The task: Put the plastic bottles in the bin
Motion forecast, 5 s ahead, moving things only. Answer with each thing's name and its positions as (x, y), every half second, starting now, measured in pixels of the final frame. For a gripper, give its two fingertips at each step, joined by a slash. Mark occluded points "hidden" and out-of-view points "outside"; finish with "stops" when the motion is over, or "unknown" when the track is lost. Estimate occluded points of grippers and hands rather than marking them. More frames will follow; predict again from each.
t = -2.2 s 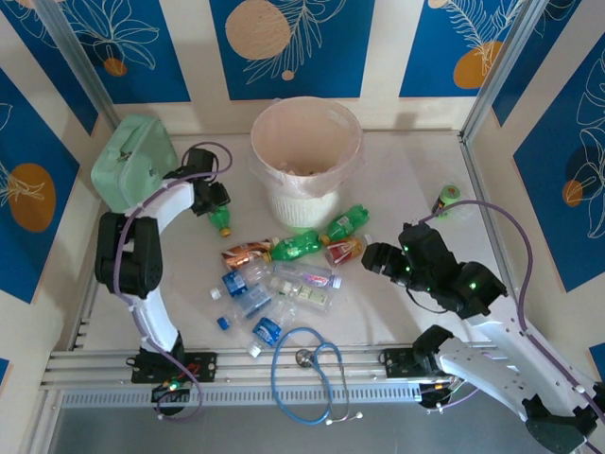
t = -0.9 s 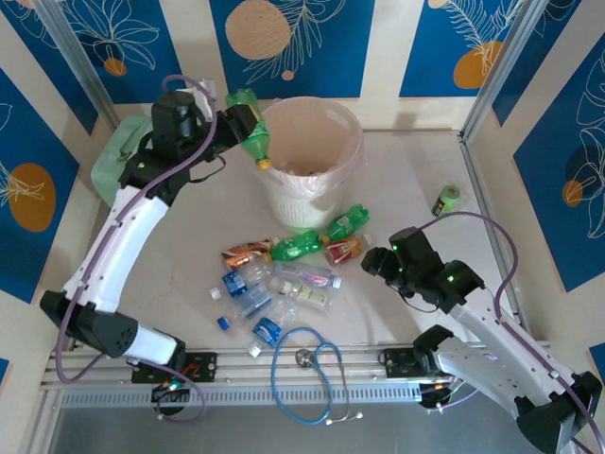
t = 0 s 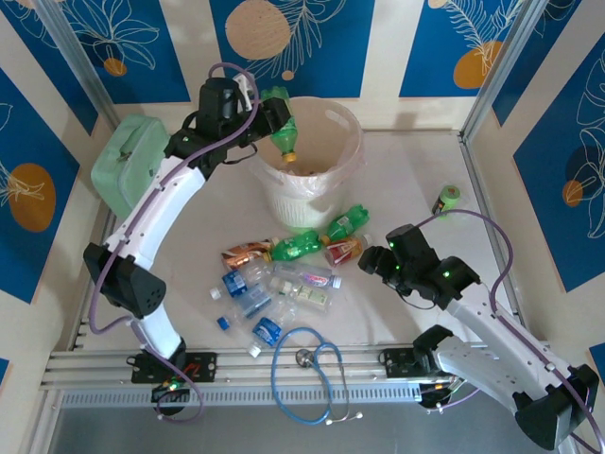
green bottle with yellow cap: (281, 123) (302, 164) stops
tea bottle with red label: (347, 249) (347, 249) (347, 249) (347, 249) (347, 249) (351, 251) (359, 253) (367, 256) (375, 239) (383, 221) (354, 161)
robot's left gripper: (272, 119)/(288, 111) (274, 125)/(296, 115) (227, 163)/(252, 157) (226, 212)/(249, 207) (231, 222)/(253, 216) (232, 222)/(254, 216) (233, 222)/(254, 217) (233, 226)/(254, 220) (233, 228)/(254, 221) stops
robot's right gripper: (367, 262)/(390, 275) (362, 264)/(386, 277) (353, 256)/(378, 269) (337, 243)/(362, 259) (338, 240)/(362, 257) (342, 244)/(365, 261) (352, 251)/(373, 267) (358, 256)/(375, 270) (364, 251)/(380, 264) (373, 223)/(389, 235) (344, 167)/(360, 174)

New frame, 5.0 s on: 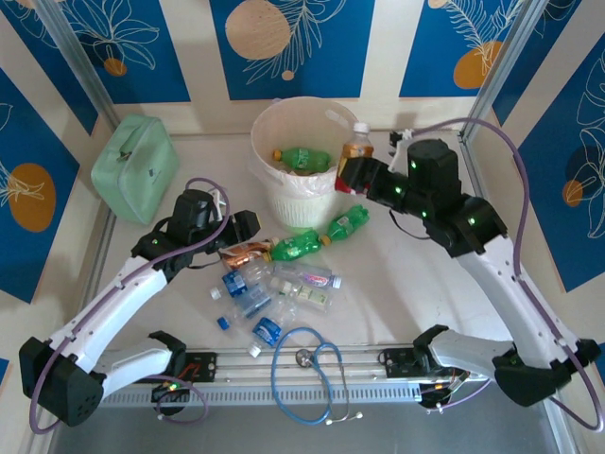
tea bottle with red label: (354, 161) (326, 128) (323, 119) (305, 160) (309, 171) stops
clear bottle with blue label and white cap: (272, 326) (272, 326) (272, 326) (272, 326) (272, 326) (272, 326) (272, 326) (272, 325) (270, 322) (268, 318) (262, 257)
brown coffee bottle: (250, 253) (250, 253) (250, 253) (250, 253) (250, 253) (250, 253) (250, 253) (249, 249) (247, 238) (244, 227) (244, 228)
robot's left gripper: (237, 230)/(256, 222) (237, 230)/(256, 223) (236, 231)/(256, 223) (232, 236)/(255, 227) (227, 242)/(248, 235) (252, 278)/(277, 284) (266, 309)/(291, 327) (268, 308)/(290, 326) (269, 305)/(287, 322) (270, 305)/(284, 318) (263, 272)/(279, 283)
robot's right gripper: (344, 168)/(361, 175) (317, 135)/(334, 143) (312, 126)/(330, 135) (313, 120)/(336, 132) (331, 133)/(355, 144) (372, 196)/(395, 208) (382, 219)/(405, 235) (387, 220)/(409, 237) (392, 220)/(412, 237) stops

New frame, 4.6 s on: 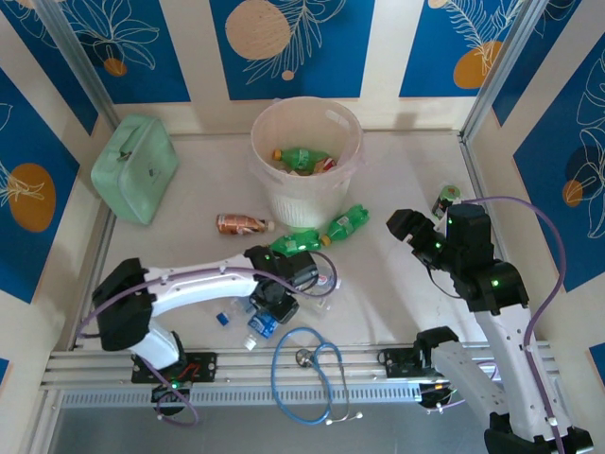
clear bottle with blue label and white cap: (268, 318) (261, 242) (265, 169) (300, 120) (298, 125) (303, 162) stops
brown coffee bottle: (244, 225) (244, 229) (244, 233) (246, 241) stops
robot's left gripper: (270, 301)/(283, 314) (259, 254)/(276, 264) (251, 137)/(274, 141) (288, 102)/(308, 103) (281, 102)/(307, 103) (280, 108)/(310, 109) (240, 151)/(270, 153) (219, 211)/(250, 210) (222, 222)/(253, 218) (223, 226)/(254, 223) (224, 227)/(254, 224)
robot's right gripper: (393, 220)/(412, 238) (393, 220)/(412, 238) (391, 230)/(410, 247) (391, 236)/(410, 253) (392, 238)/(410, 255) (391, 238)/(410, 255) (378, 231)/(399, 249) (358, 216)/(380, 234) (349, 210)/(370, 228) (349, 211)/(369, 229) (353, 219)/(372, 236)

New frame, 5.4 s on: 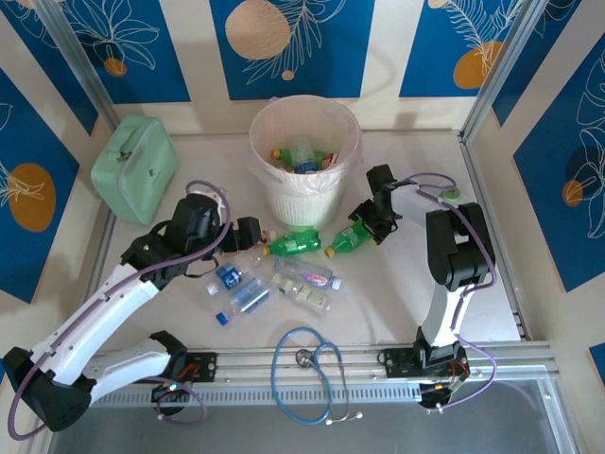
green bottle with yellow cap: (351, 237) (357, 239) (357, 245) (343, 197) (333, 176) (325, 160) stops
robot's left gripper: (225, 230)/(255, 226) (225, 233)/(255, 229) (232, 240)/(261, 236) (236, 240)/(264, 236) (235, 241)/(263, 237) (235, 242)/(263, 238) (233, 240)/(261, 236) (233, 245)/(260, 239) stops
robot's right gripper: (358, 224)/(373, 238) (364, 224)/(379, 237) (365, 220)/(381, 232) (351, 165)/(369, 174) (335, 109)/(353, 119) (327, 94)/(351, 108) (324, 159)/(349, 164) (316, 276)/(342, 268) (306, 301)/(330, 290) (301, 306)/(325, 292) (305, 311)/(327, 296)

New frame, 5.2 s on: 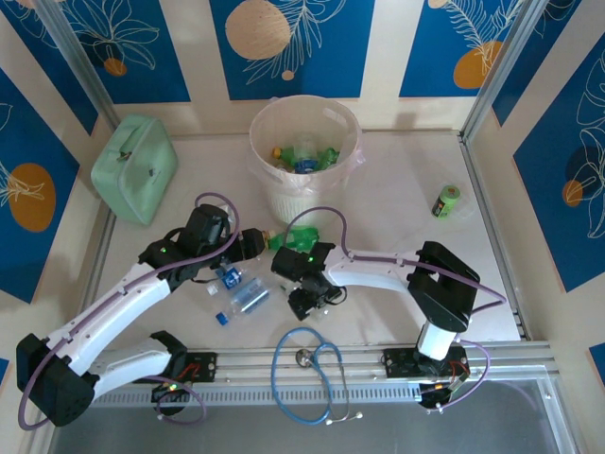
clear bottle with pale green label: (303, 297) (304, 295) (304, 292) (309, 229) (314, 166) (312, 125) (289, 162) stops
brown coffee bottle: (246, 239) (245, 230) (245, 220) (245, 225) (245, 231) (245, 235) stops
robot's left gripper: (232, 247)/(259, 240) (231, 248)/(258, 242) (223, 247)/(251, 238) (212, 247)/(239, 236) (211, 247)/(238, 235) (211, 246)/(238, 235) (211, 247)/(238, 238) (211, 249)/(239, 238) (211, 246)/(236, 232) (221, 263)/(248, 257) (240, 286)/(270, 291)
robot's right gripper: (306, 310)/(327, 296) (308, 310)/(323, 298) (308, 306)/(323, 293) (298, 255)/(316, 243) (314, 147)/(334, 147) (308, 131)/(332, 136) (312, 133)/(338, 138) (328, 193)/(355, 192) (345, 240)/(371, 241) (348, 244)/(375, 247) (355, 244)/(382, 251)

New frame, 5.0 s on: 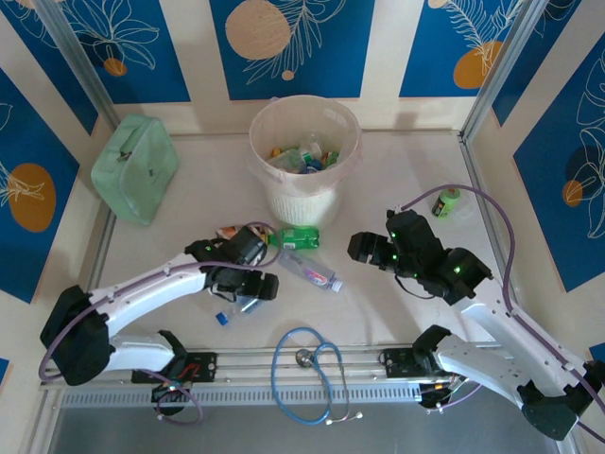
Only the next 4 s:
clear bottle with blue cap: (246, 300) (247, 301) (252, 303) (253, 299) (249, 282) (242, 236) (254, 183) (270, 124) (279, 114)
robot's left gripper: (240, 285)/(270, 291) (241, 292)/(269, 303) (249, 292)/(271, 302) (251, 291)/(269, 299) (248, 271)/(266, 278) (228, 226)/(248, 229) (242, 161)/(263, 163) (258, 111)/(279, 111) (267, 105)/(285, 101)
robot's right gripper: (355, 244)/(382, 251) (356, 243)/(383, 251) (357, 240)/(384, 248) (358, 239)/(384, 247) (360, 240)/(386, 248) (361, 242)/(386, 250) (358, 249)/(383, 257) (351, 252)/(376, 259) (345, 254)/(370, 260)

